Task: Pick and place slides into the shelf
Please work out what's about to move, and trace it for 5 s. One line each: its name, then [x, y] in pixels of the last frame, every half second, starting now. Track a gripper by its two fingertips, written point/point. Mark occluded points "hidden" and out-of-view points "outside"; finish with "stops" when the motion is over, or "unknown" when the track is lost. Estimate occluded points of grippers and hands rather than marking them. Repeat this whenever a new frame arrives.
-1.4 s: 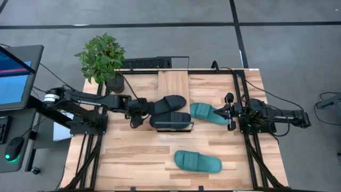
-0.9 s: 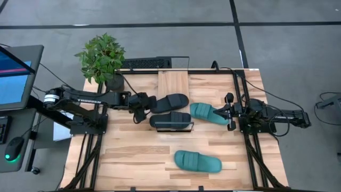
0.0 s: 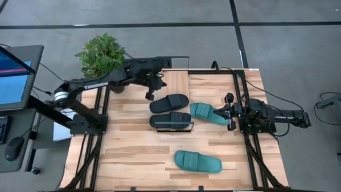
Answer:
robot's left gripper: [167, 85]/[167, 85] [169, 85]/[169, 85] [169, 87]/[169, 87] [170, 88]/[170, 88] [169, 92]/[169, 92] [171, 100]/[171, 100] [172, 107]/[172, 107] [172, 106]/[172, 106] [174, 88]/[174, 88] [155, 88]/[155, 88] [145, 103]/[145, 103]

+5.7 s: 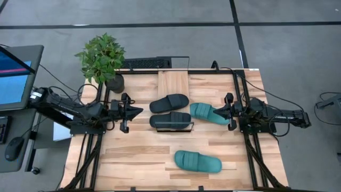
robot's left gripper: [143, 109]/[143, 109] [135, 112]/[135, 112] [132, 117]/[132, 117] [133, 113]/[133, 113] [134, 109]/[134, 109] stops
robot's right gripper: [213, 111]/[213, 111] [213, 108]/[213, 108] [213, 108]/[213, 108] [214, 107]/[214, 107] [224, 94]/[224, 94] [217, 96]/[217, 96] [212, 102]/[212, 102] [213, 111]/[214, 110] [209, 110]/[213, 109] [206, 112]/[210, 111] [203, 112]/[207, 111]

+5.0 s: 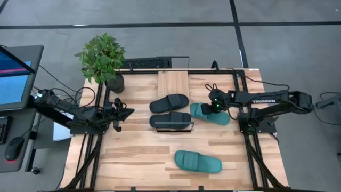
teal slide sandal: [209, 114] [213, 115] [217, 97] [211, 83] [195, 75] [180, 74] [176, 72] [177, 69] [176, 71] [174, 73] [174, 75]
robot's right gripper: [203, 112]/[207, 111] [209, 113]/[209, 113] [213, 99]/[213, 99] [207, 84]/[207, 84] [191, 76]/[191, 76] [176, 74]/[176, 74] [173, 72]/[173, 72] [173, 70]/[173, 70] [172, 70]/[172, 70] [172, 72]/[172, 72] [169, 75]/[169, 75]

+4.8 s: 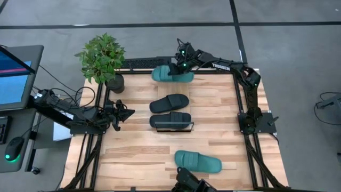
robot's right gripper: [169, 75]/[169, 75] [169, 75]/[169, 75] [170, 74]/[170, 74] [169, 74]/[170, 74] [169, 74]/[171, 74] [170, 76]/[173, 75] [173, 71]/[175, 70] [188, 76]/[188, 76] [207, 97]/[207, 97] [201, 111]/[201, 111] [192, 100]/[192, 100]

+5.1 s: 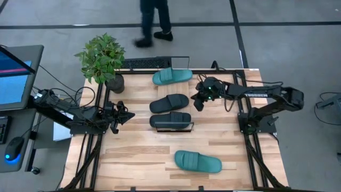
robot's left gripper: [135, 114]/[135, 114] [135, 114]/[135, 114] [135, 114]/[135, 114] [135, 114]/[135, 114] [135, 114]/[135, 114] [134, 105]/[134, 105] [134, 105]/[134, 105] [135, 109]/[135, 109] [135, 109]/[135, 109] stops
robot's right gripper: [191, 98]/[191, 98] [189, 97]/[189, 97] [188, 101]/[188, 101] [188, 106]/[188, 106] [192, 90]/[192, 90] [188, 85]/[188, 85] [194, 100]/[194, 100] [208, 112]/[208, 112] [205, 121]/[205, 121] [204, 138]/[204, 138] [196, 146]/[196, 146]

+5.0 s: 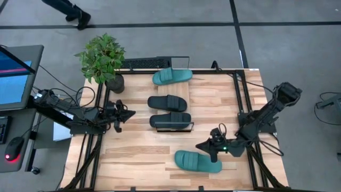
robot's right gripper: [196, 146]/[196, 146] [196, 154]/[196, 152] [201, 163]/[201, 162] [201, 162]/[201, 161] [202, 161]/[202, 160] [201, 161]/[201, 160] [199, 159]/[200, 158] [197, 165]/[200, 163] [192, 169]/[195, 167] [192, 165]/[192, 165] [194, 163]/[194, 163]

